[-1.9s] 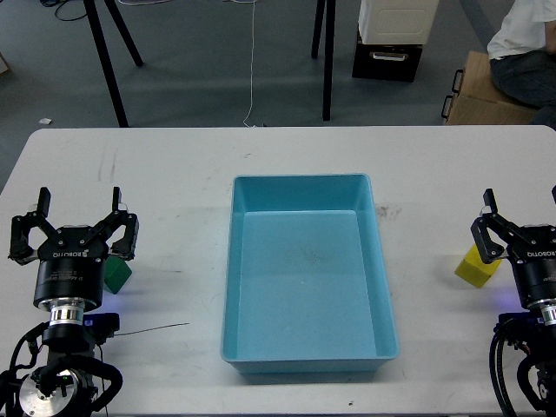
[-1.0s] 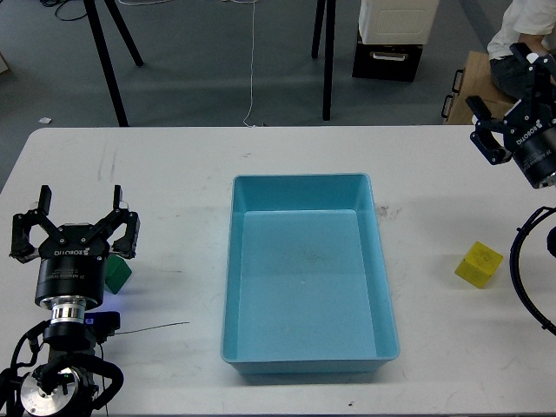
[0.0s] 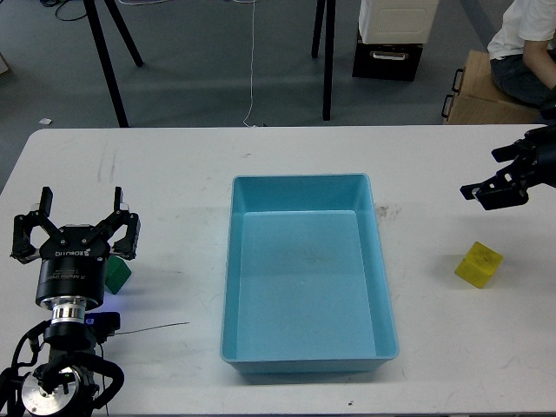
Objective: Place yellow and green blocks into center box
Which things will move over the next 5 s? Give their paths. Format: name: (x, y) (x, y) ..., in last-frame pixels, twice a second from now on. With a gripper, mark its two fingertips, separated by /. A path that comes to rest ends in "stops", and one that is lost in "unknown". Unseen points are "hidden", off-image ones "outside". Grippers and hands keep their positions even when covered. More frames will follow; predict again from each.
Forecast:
yellow block: (479, 265) (479, 265) (479, 265) (478, 265) (465, 249) (405, 157) (344, 196) (305, 254) (301, 275) stops
robot's left gripper: (55, 189)/(121, 190) (57, 190)/(122, 191) (58, 192)/(122, 193) (58, 192)/(122, 193) (57, 192)/(121, 193) (57, 190)/(121, 191) (55, 185)/(120, 186) (55, 175)/(120, 177) (54, 169)/(120, 171) (16, 97)/(89, 125) outside/(8, 56)
robot's right gripper: (463, 189)/(493, 156) (509, 284)/(534, 248) (488, 280)/(512, 246) (461, 276)/(481, 245) (466, 270)/(470, 264) (409, 149)/(412, 144) (317, 200)/(318, 194) (297, 269)/(298, 261) (294, 292)/(300, 247) (248, 202)/(270, 162) (133, 31)/(172, 31)

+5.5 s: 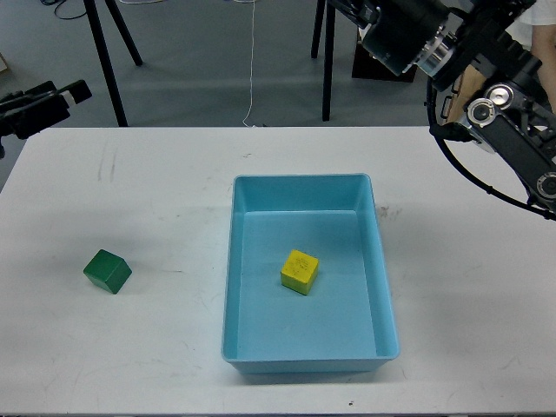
green block: (108, 272) (108, 272) (108, 272) (108, 272) (109, 271) (131, 241) (169, 185) (287, 192) (321, 238) (312, 251) (304, 260)
robot's left gripper: (96, 97)/(60, 89) (150, 236)/(122, 200) (122, 257)/(94, 222) (114, 271)/(86, 238) (120, 277)/(100, 252) (126, 267)/(121, 260) (151, 172)/(146, 165) (330, 192)/(327, 180) (334, 240)/(331, 228) (325, 261)/(320, 238) (316, 272)/(307, 234)
robot's right gripper: outside (524, 25)/(500, 55) outside outside outside outside outside outside outside stops

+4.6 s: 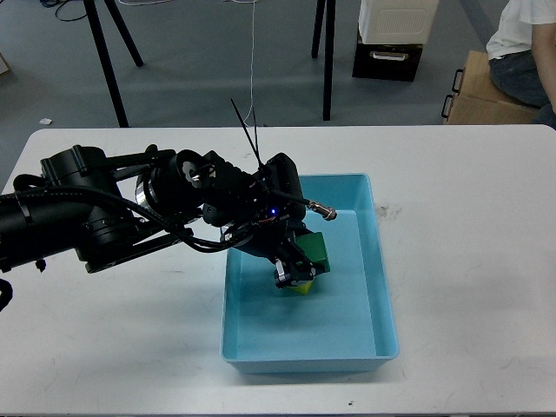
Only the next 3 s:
green block: (310, 254) (302, 262) (301, 269) stops
robot's left gripper: (321, 261)/(316, 238) (314, 277)/(304, 234) (317, 273)/(304, 225) (348, 224)/(322, 184) (267, 99)/(262, 121) (81, 115)/(140, 141) (89, 174)/(149, 186)
robot's right gripper: outside outside outside outside outside/(511, 94) outside/(522, 141) outside/(515, 181)

